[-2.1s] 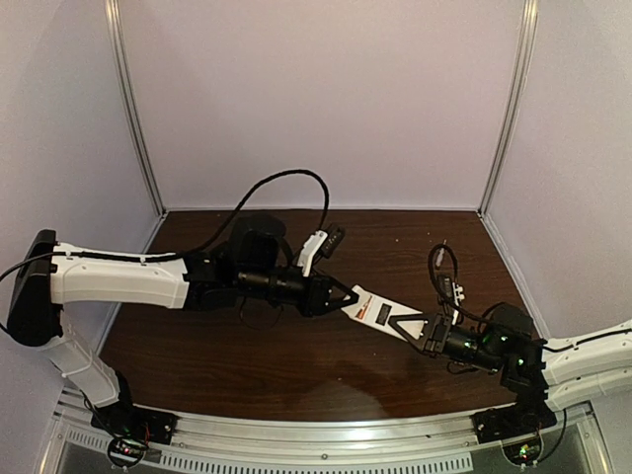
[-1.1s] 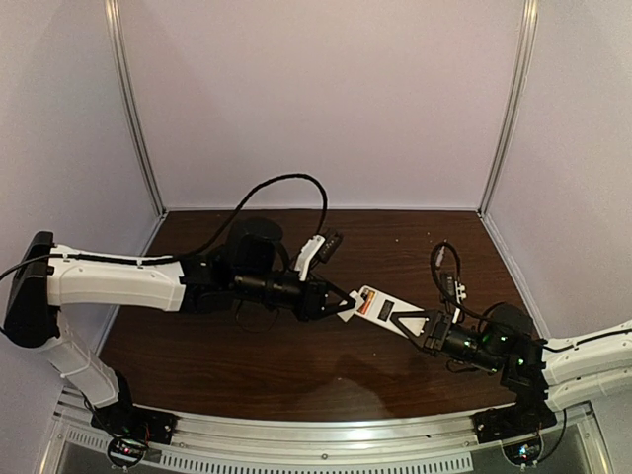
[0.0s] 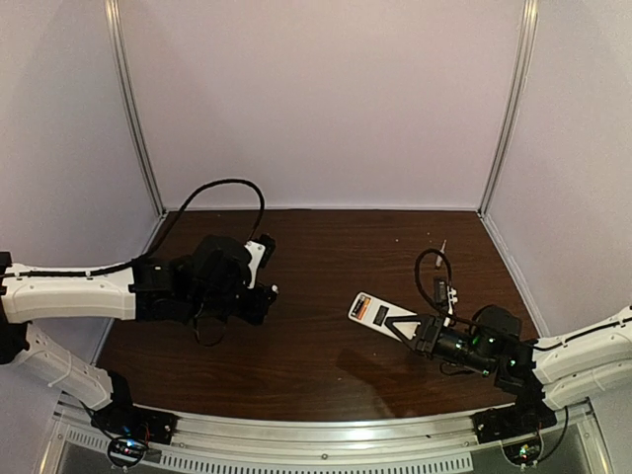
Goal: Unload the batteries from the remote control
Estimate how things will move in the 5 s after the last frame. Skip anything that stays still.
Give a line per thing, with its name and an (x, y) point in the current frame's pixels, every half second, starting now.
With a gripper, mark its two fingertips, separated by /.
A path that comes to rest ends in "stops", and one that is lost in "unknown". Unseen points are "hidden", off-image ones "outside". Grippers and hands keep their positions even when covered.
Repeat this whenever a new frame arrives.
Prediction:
white remote control: (385, 317) (383, 317) (384, 317) (384, 317) (385, 317) (386, 316) (387, 315) (389, 312) (387, 311) (377, 310) (355, 324)
white battery cover: (273, 291) hidden hidden hidden hidden hidden (248, 328) stops
black battery: (358, 306) (358, 306) (357, 305) (357, 305) (358, 305) (359, 304) (360, 303) (362, 299) (361, 299) (351, 299) (329, 320)
left gripper: (276, 291)/(274, 295) (252, 318)/(249, 322) (245, 325)/(242, 329) (247, 326)/(244, 330) (242, 321)/(252, 330) (241, 312)/(263, 323) (246, 305)/(272, 313) (255, 292)/(279, 302) (261, 288)/(284, 305) stops
right gripper: (385, 321)/(387, 327) (383, 320)/(385, 327) (384, 320)/(386, 327) (384, 320)/(386, 327) (384, 320)/(386, 327) (385, 319)/(387, 326) (386, 318)/(388, 324) (389, 315)/(391, 322) (387, 314)/(389, 321) (375, 313)/(377, 320) (354, 325)/(356, 332)

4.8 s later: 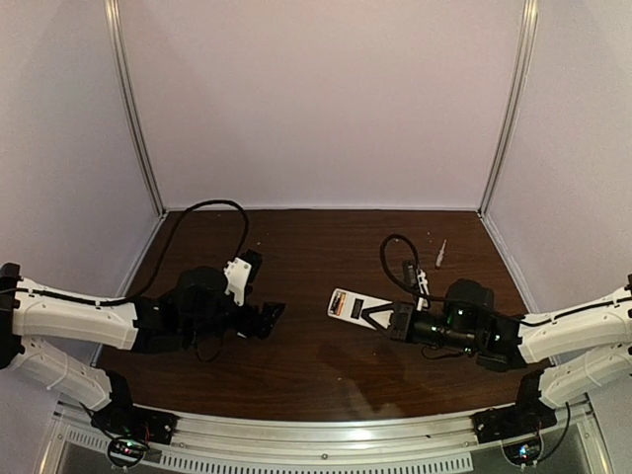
white remote control: (361, 310) (345, 344) (347, 348) stops
clear-handled screwdriver: (440, 255) (440, 255) (440, 255) (440, 255) (440, 255) hidden hidden hidden hidden hidden (422, 238)
black battery: (336, 302) (319, 348) (321, 352) stops
left gripper: (259, 288)/(285, 305) (259, 287)/(285, 303) (260, 288)/(285, 305) (260, 288)/(285, 305) (260, 288)/(285, 305) (265, 290)/(289, 308) (269, 290)/(293, 309) (269, 292)/(293, 311) (270, 289)/(294, 306) (256, 282)/(283, 298) (248, 281)/(276, 296)
right gripper: (361, 313)/(363, 320) (343, 344)/(346, 349) (344, 345)/(348, 351) (354, 332)/(361, 345) (375, 313)/(376, 333) (399, 283)/(396, 309) (418, 243)/(414, 266) (422, 262)/(448, 269) (429, 262)/(444, 266) (434, 261)/(441, 263) (422, 253)/(428, 256)

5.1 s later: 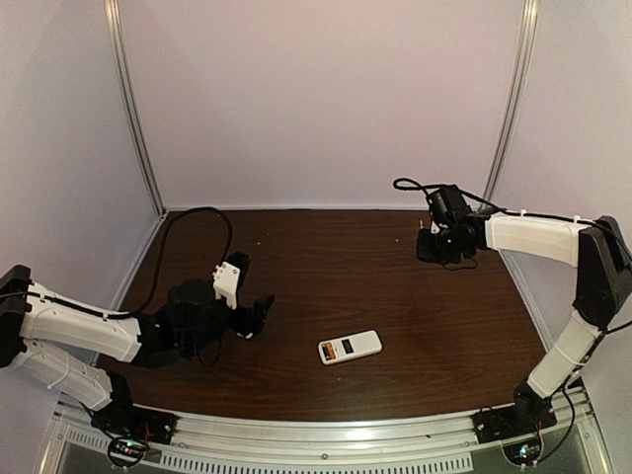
clear-handled screwdriver: (422, 238) (399, 253) (383, 286) (352, 329) (331, 356) (326, 351) (320, 336) (319, 332) (321, 335) (325, 328) (330, 313)
left gripper: (246, 280)/(275, 296) (253, 285)/(279, 304) (270, 292)/(289, 318) (281, 303)/(292, 329) (292, 316)/(295, 340) (300, 321)/(300, 340) (305, 317)/(305, 328) (309, 316)/(309, 321) (311, 319)/(310, 323) (311, 312)/(310, 317) (314, 297)/(313, 302)
right gripper: (419, 252)/(425, 255) (404, 272)/(405, 277) (393, 309)/(393, 315) (370, 347)/(368, 352) (355, 370)/(352, 374) (351, 368)/(348, 372) (344, 355)/(341, 359) (342, 352)/(339, 356) (343, 351)/(338, 357) (375, 309)/(339, 337) (376, 299)/(355, 312)

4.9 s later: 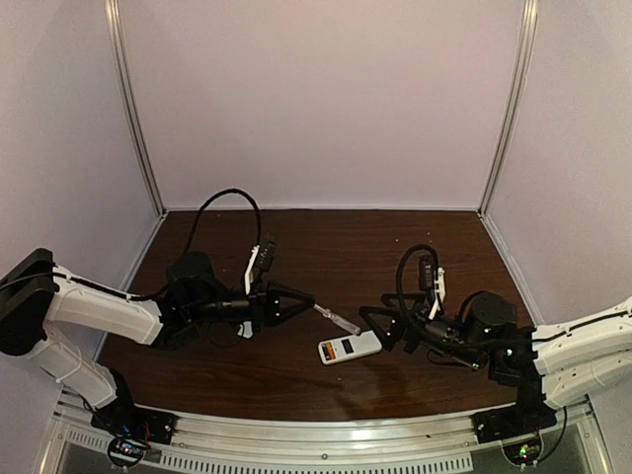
clear-handled screwdriver: (331, 315) (325, 304) (326, 303) (324, 303) (324, 303) (324, 303) (324, 302) (323, 303) (326, 304) (357, 303) (375, 305)
left gripper: (315, 299)/(314, 304) (308, 290)/(308, 295) (303, 285)/(302, 290) (302, 286)/(301, 291) (302, 286)/(301, 291) (301, 286)/(300, 291) (301, 285)/(300, 290) (300, 286)/(299, 290) (297, 285)/(298, 292) (291, 279)/(300, 294) (291, 282)/(307, 311)
right gripper: (382, 297)/(359, 311) (348, 304)/(337, 318) (333, 296)/(329, 307) (322, 296)/(318, 304) (317, 296)/(312, 303) (317, 296)/(313, 303) (315, 296)/(311, 301) (315, 296)/(311, 301) (318, 298)/(314, 302) (354, 300)/(351, 304) (374, 303)/(371, 308)

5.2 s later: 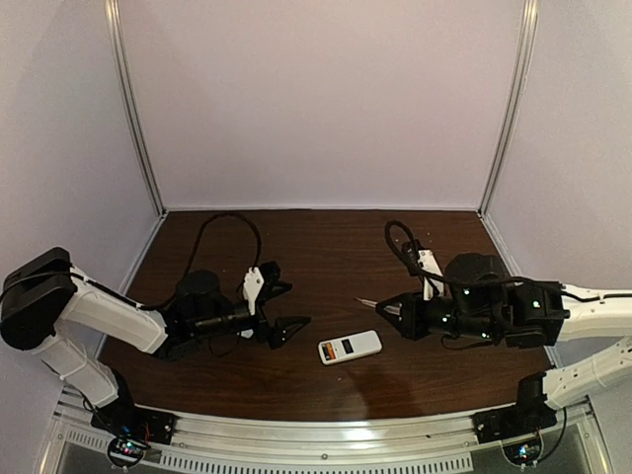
white remote control: (350, 348) (350, 348) (350, 348) (350, 348) (352, 351) (358, 362) (361, 366) stops
clear-handled screwdriver: (379, 306) (382, 318) (376, 329) (372, 332) (372, 333) (374, 343) (366, 359) (359, 360) (354, 363) stops
black battery: (325, 352) (325, 352) (325, 352) (325, 352) (327, 353) (332, 363) (336, 366) stops
left gripper: (292, 285)/(311, 319) (307, 313)/(317, 350) (315, 328)/(321, 364) (326, 334)/(332, 365) (329, 339)/(335, 365) (336, 349)/(339, 378) (338, 351)/(339, 389) (322, 347)/(323, 377) (323, 354)/(324, 369) (330, 358)/(329, 369) (332, 360)/(331, 369)
right gripper: (377, 304)/(375, 309) (378, 316)/(377, 321) (373, 326)/(372, 331) (369, 330)/(369, 335) (370, 331)/(370, 336) (372, 341)/(372, 346) (364, 356)/(366, 361) (357, 357)/(359, 362) (354, 360)/(355, 365) stops

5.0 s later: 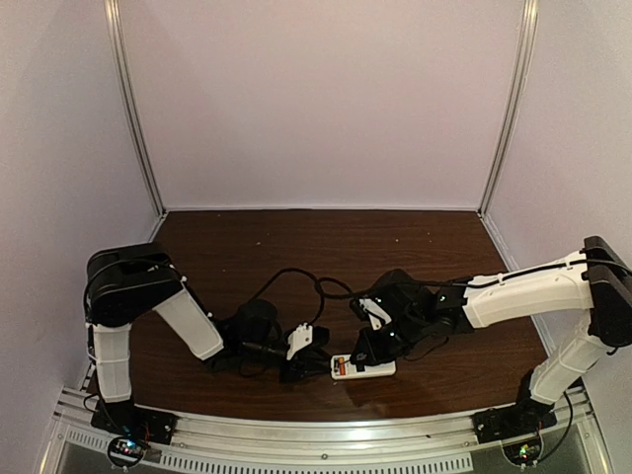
clear-handled screwdriver: (352, 360) (351, 358) (350, 354) (349, 349) (348, 342) (348, 332) (354, 329) (366, 323) (376, 331) (371, 346) (363, 352)
black battery: (337, 366) (337, 364) (339, 359) (340, 352) (343, 341) stops
left gripper: (332, 360)/(331, 369) (332, 360)/(331, 369) (333, 360)/(332, 369) (333, 360)/(332, 369) (333, 360)/(332, 369) (333, 360)/(332, 370) (334, 360)/(334, 373) (341, 367)/(340, 379) (340, 369)/(339, 384) (339, 362)/(339, 379) (338, 356)/(339, 379)
right gripper: (350, 357)/(353, 362) (349, 356)/(352, 360) (350, 351)/(353, 356) (349, 346)/(352, 351) (347, 339)/(350, 344) (347, 330)/(349, 335) (353, 327)/(355, 332) (365, 321)/(367, 326) (375, 329)/(377, 334) (369, 344)/(373, 348) (363, 350)/(367, 354)

